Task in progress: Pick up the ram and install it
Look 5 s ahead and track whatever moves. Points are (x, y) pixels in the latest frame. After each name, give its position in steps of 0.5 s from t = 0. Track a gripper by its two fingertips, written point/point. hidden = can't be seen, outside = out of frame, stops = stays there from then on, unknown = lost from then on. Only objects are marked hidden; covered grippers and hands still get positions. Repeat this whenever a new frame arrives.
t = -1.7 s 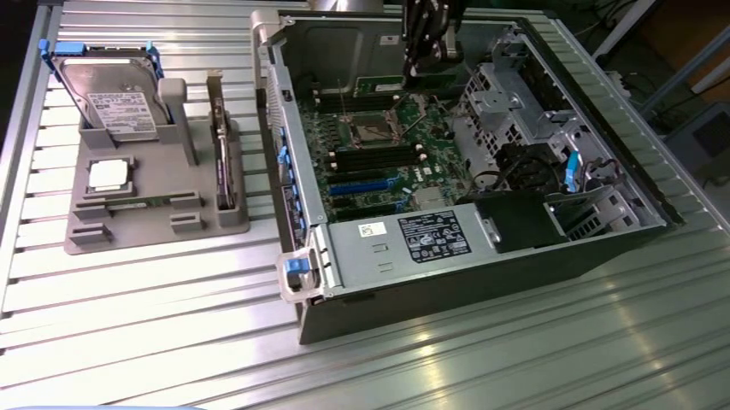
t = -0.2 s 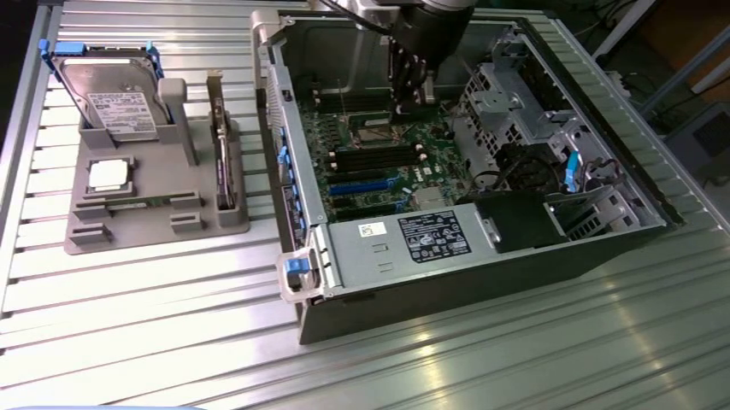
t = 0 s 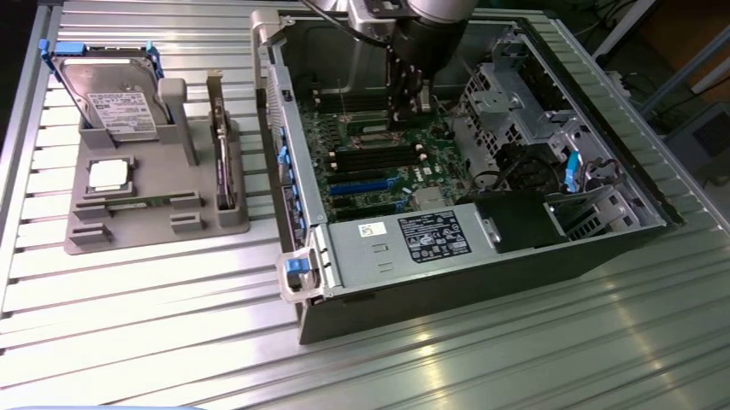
green RAM stick: (390, 125) (388, 129) (386, 134) (384, 138) (383, 141) (382, 145) (381, 147) (381, 150) stops
gripper: (347, 226)/(348, 228) (347, 229)/(347, 231) (346, 234)/(346, 235) (346, 237)/(346, 239) (343, 241)/(343, 243) (342, 245)/(342, 246) (342, 248)/(342, 250) (342, 249)/(343, 251) stops

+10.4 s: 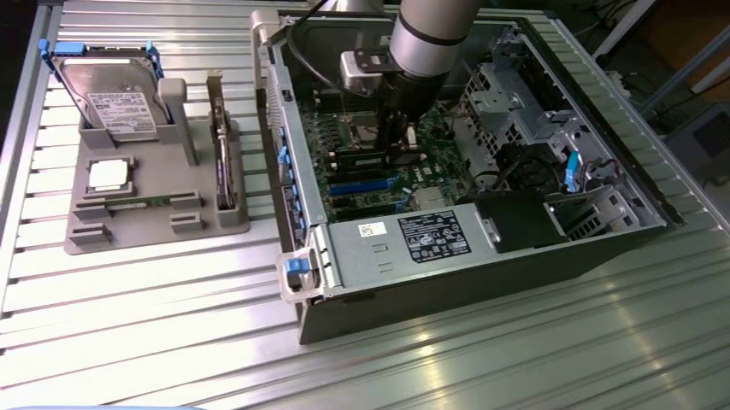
gripper: (338, 250)/(341, 269) (341, 242)/(344, 260) (344, 230)/(347, 248) (347, 219)/(350, 237) (347, 216)/(351, 234) (347, 216)/(351, 234) (347, 216)/(351, 234) (348, 223)/(349, 228) (357, 225)/(357, 225) (378, 225)/(378, 225) (381, 227)/(382, 227)

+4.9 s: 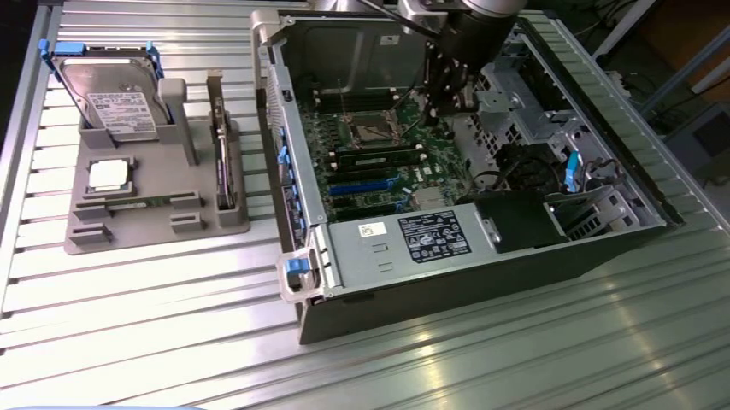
gripper: (382, 226)/(382, 226) (381, 231)/(381, 231) (380, 236)/(381, 237) (379, 243)/(379, 243) (377, 248)/(377, 248) (376, 250)/(376, 250) (375, 253)/(375, 253) (374, 255)/(374, 255) (374, 253)/(375, 254) (375, 247)/(375, 248) (366, 247)/(366, 247)

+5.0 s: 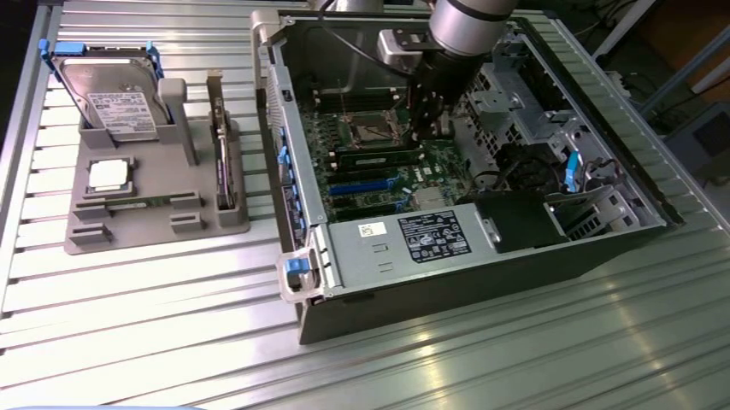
gripper: (366, 247)/(366, 247) (356, 247)/(356, 248) (348, 248)/(348, 248) (337, 248)/(337, 248) (337, 248)/(337, 249) (336, 251)/(336, 251) stops

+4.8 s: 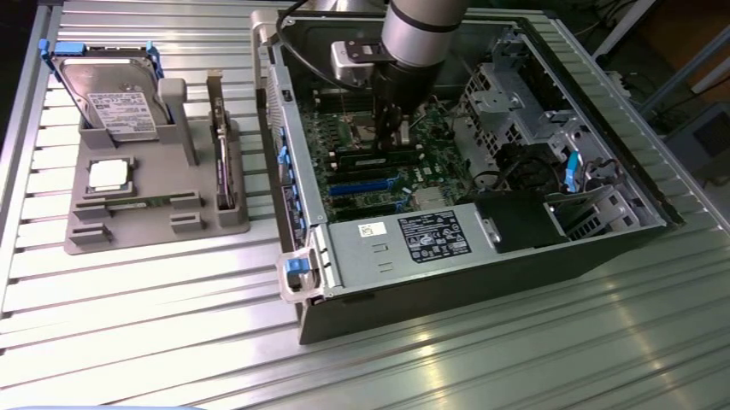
gripper: (334, 254)/(334, 254) (328, 254)/(328, 254) (323, 253)/(323, 253) (315, 252)/(315, 253) (313, 253)/(313, 253) (312, 255)/(312, 256) (312, 257)/(312, 257) (311, 258)/(311, 258) (312, 257)/(312, 257) (313, 251)/(313, 251) (315, 243)/(315, 243)

